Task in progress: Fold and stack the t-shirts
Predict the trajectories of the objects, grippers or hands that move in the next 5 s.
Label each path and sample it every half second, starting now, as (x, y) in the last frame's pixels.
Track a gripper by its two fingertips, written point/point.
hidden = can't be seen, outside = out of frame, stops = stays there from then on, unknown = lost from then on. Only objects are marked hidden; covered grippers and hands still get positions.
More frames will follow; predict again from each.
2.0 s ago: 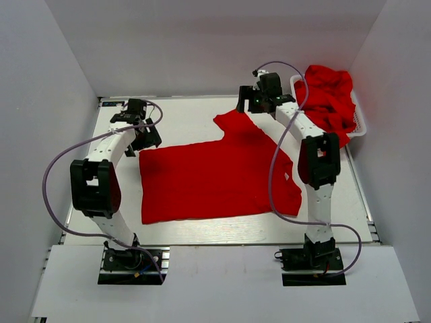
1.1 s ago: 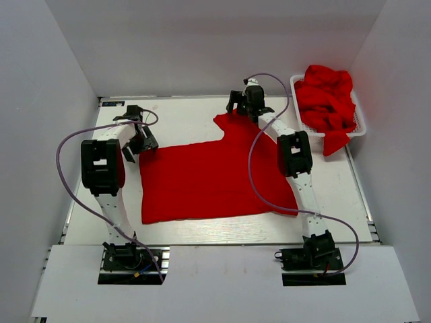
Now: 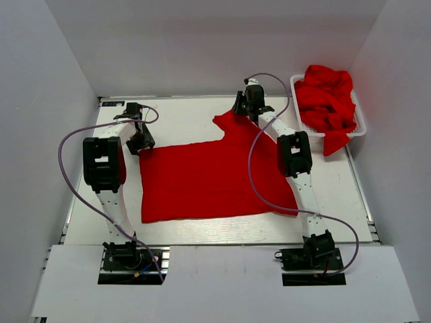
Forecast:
red t-shirt: (221, 172) (221, 172) (221, 173) (222, 176) (222, 181) (222, 185) stops
robot's left gripper: (140, 155)/(151, 149) (147, 150)/(147, 150) (150, 151)/(150, 151) (148, 150)/(148, 150) (147, 159)/(147, 159) (147, 162)/(147, 162) (144, 164)/(144, 164) (143, 171)/(143, 171) (143, 171)/(143, 171) (138, 183)/(147, 179) (128, 174)/(147, 164)
robot's right gripper: (234, 108)/(237, 109) (235, 111)/(235, 111) (240, 104)/(240, 104) (253, 120)/(253, 120) (275, 140)/(275, 140) (281, 164)/(281, 164) (285, 170)/(285, 170) (285, 179)/(285, 179) (281, 181)/(281, 181) (278, 198)/(278, 198) (268, 195)/(287, 197)

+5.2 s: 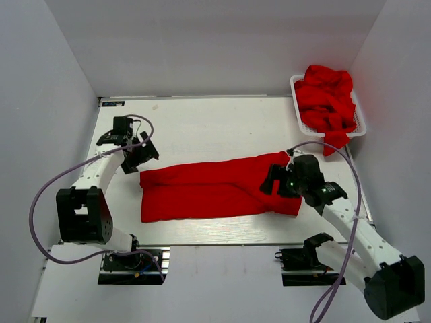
red t-shirt: (222, 188) (222, 187) (218, 176) (211, 163) (218, 171) (221, 171) (223, 162) (224, 157) stops
robot's left gripper: (139, 170)/(157, 159) (158, 183)/(175, 174) (160, 187)/(177, 178) (175, 195)/(194, 187) (211, 218)/(231, 213) (212, 221)/(234, 220) (217, 170)/(240, 172) (192, 164)/(214, 164) (178, 190)/(200, 190) (175, 209)/(196, 209) (179, 207)/(200, 206)
robot's right gripper: (260, 188)/(278, 190) (256, 188)/(275, 192) (250, 162)/(269, 166) (225, 126)/(242, 129) (216, 120)/(231, 123) (215, 118)/(230, 120) (219, 109)/(233, 112) (226, 99)/(242, 99) (248, 161)/(266, 160) (248, 203)/(267, 203) (243, 213)/(264, 212)

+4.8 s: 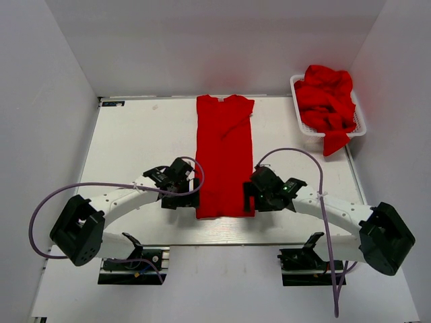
red t-shirt: (224, 157) (224, 157) (224, 157) (224, 157) (224, 156) (224, 152) (224, 144) (224, 137) (224, 136) stops
robot's left gripper: (177, 208)/(198, 207) (180, 209)/(201, 210) (184, 214)/(203, 216) (201, 215)/(201, 215) (203, 213)/(203, 213) (207, 189)/(207, 189) (199, 167)/(199, 167) (200, 147)/(200, 147) (199, 141)/(199, 141) (200, 137)/(200, 137) (202, 134)/(202, 134)
robot's right gripper: (245, 209)/(265, 208) (244, 212)/(265, 211) (245, 212)/(265, 211) (250, 214)/(250, 214) (248, 212)/(248, 212) (251, 196)/(251, 196) (249, 168)/(249, 168) (249, 150)/(249, 150) (246, 143)/(246, 143) (247, 138)/(247, 138) (248, 136)/(248, 136)

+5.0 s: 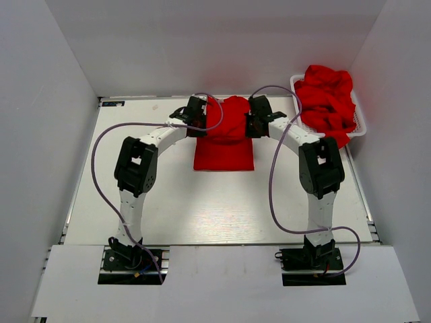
red t-shirt: (224, 134) (224, 134) (224, 134) (224, 134) (224, 134) (225, 134) (226, 135) (227, 151) (228, 157) (228, 149) (228, 145)
robot's left gripper: (202, 135)/(202, 135) (191, 132)/(210, 132) (180, 134)/(201, 134) (180, 160)/(200, 159) (181, 167)/(200, 167) (184, 167)/(202, 167) (200, 167)/(200, 167) (191, 191)/(191, 191) (197, 169)/(197, 169) (198, 138)/(198, 138) (198, 124)/(198, 124)
robot's right gripper: (248, 136)/(248, 136) (239, 132)/(257, 132) (244, 138)/(263, 139) (247, 159)/(266, 161) (246, 166)/(265, 168) (246, 165)/(264, 167) (248, 167)/(248, 167) (253, 189)/(253, 189) (259, 181)/(259, 181) (262, 148)/(262, 148) (259, 130)/(259, 130)

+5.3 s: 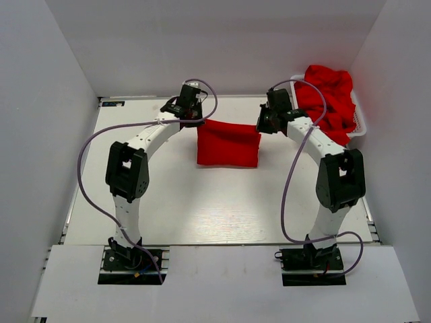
red t-shirt: (228, 144) (229, 142) (230, 142) (230, 141) (230, 141) (217, 139) (191, 134) (166, 129) (146, 125) (129, 122) (127, 122)
robot's left gripper: (199, 123)/(199, 123) (203, 118)/(203, 118) (206, 122)/(206, 122) (196, 116)/(213, 117) (197, 126)/(212, 128) (206, 136)/(209, 137) (191, 136)/(191, 136) (148, 124)/(148, 124) (119, 117)/(119, 117) (100, 109)/(115, 110) (104, 100)/(125, 98)
robot's right gripper: (257, 129)/(257, 129) (259, 127)/(259, 127) (259, 128)/(260, 128) (252, 113)/(269, 118) (258, 126)/(276, 131) (267, 136)/(286, 141) (281, 136)/(301, 142) (285, 135)/(306, 141) (290, 127)/(311, 134) (290, 126)/(311, 133) (287, 131)/(309, 137)

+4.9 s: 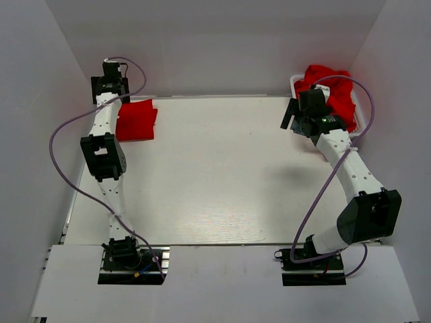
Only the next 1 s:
robot's left gripper: (99, 101)/(119, 101) (154, 127)/(176, 126) (154, 159)/(177, 158)
robot's right gripper: (288, 124)/(310, 131) (282, 152)/(303, 159) (278, 163)/(298, 169)

